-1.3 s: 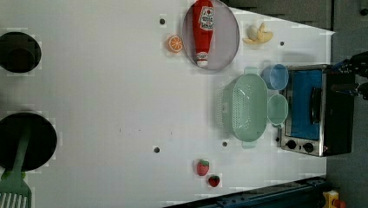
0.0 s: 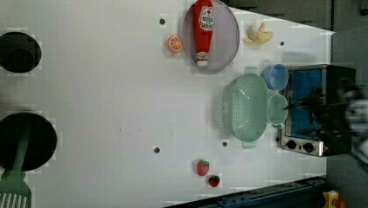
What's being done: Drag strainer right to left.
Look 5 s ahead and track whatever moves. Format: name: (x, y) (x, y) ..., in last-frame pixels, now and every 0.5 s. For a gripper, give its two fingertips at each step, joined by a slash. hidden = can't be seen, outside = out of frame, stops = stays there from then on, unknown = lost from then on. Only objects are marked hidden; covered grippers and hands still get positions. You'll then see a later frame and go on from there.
green oval strainer: (244, 107) (244, 107) (244, 107) (243, 107) (237, 106) (219, 109) (203, 112) (192, 108) (168, 106) (150, 106) (139, 108)
black robot gripper: (283, 108)/(297, 133) (261, 104)/(269, 128) (239, 99)/(241, 123) (233, 101)/(233, 125) (225, 99)/(226, 124) (205, 103)/(207, 130) (186, 104)/(188, 132) (176, 94)/(173, 123) (149, 96)/(152, 124) (126, 95)/(127, 124) (115, 103)/(118, 132)

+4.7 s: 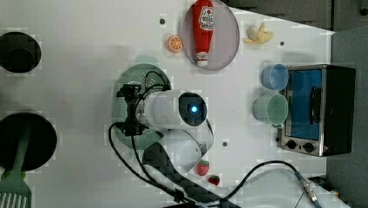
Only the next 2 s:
black robot gripper: (116, 95)/(116, 125) (117, 109)/(123, 137) (185, 93)/(201, 125) (269, 72)/(281, 109) outside

